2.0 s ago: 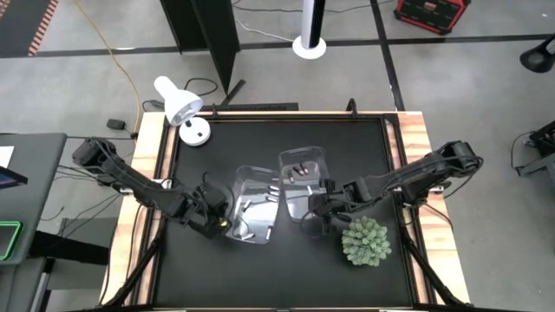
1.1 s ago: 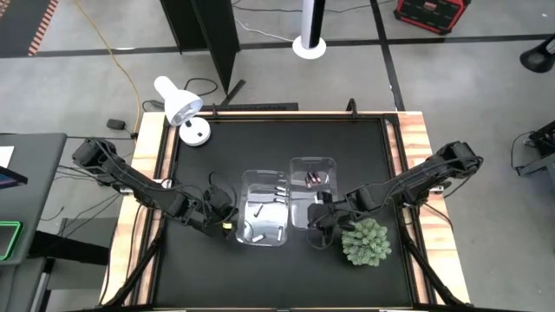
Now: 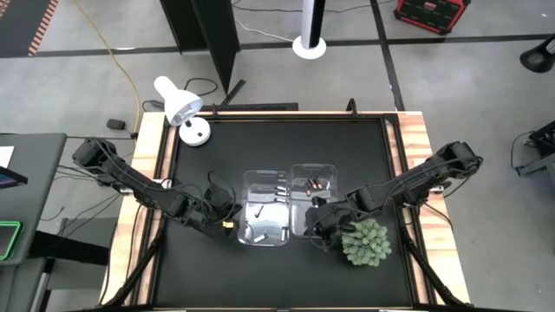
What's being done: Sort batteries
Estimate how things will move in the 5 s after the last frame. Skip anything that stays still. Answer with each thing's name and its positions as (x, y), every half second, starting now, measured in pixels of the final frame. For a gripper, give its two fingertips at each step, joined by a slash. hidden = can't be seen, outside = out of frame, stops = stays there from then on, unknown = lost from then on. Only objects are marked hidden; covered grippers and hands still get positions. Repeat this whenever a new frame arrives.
left gripper: (242, 224)/(239, 223) (254, 225)/(252, 224) (255, 257)/(246, 235) (259, 251)/(250, 236) (255, 251)/(247, 235) (249, 249)/(242, 236) (247, 249)/(240, 235) (245, 248)/(238, 234) (245, 248)/(238, 234) (243, 245)/(237, 234) (236, 231)/(235, 229)
right gripper: (304, 235)/(304, 231) (297, 233)/(297, 230) (295, 228)/(295, 225) (296, 227)/(296, 224) (302, 222)/(302, 217) (320, 225)/(317, 217) (326, 226)/(324, 219) (333, 227)/(330, 222) (329, 226)/(327, 221) (328, 221)/(327, 216) (338, 203)/(339, 200)

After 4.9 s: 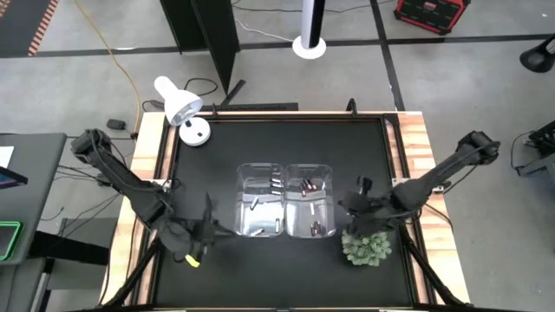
left gripper: (237, 235)/(236, 232) (232, 216)/(231, 214) (227, 197)/(226, 195) (224, 190)/(223, 188) (222, 190)/(221, 188) stops
right gripper: (337, 204)/(338, 201) (343, 198)/(343, 196) (348, 193)/(348, 191) (350, 193)/(350, 191) (350, 197)/(350, 195) (350, 201)/(350, 199) (350, 201)/(350, 199) (349, 198)/(349, 196) stops

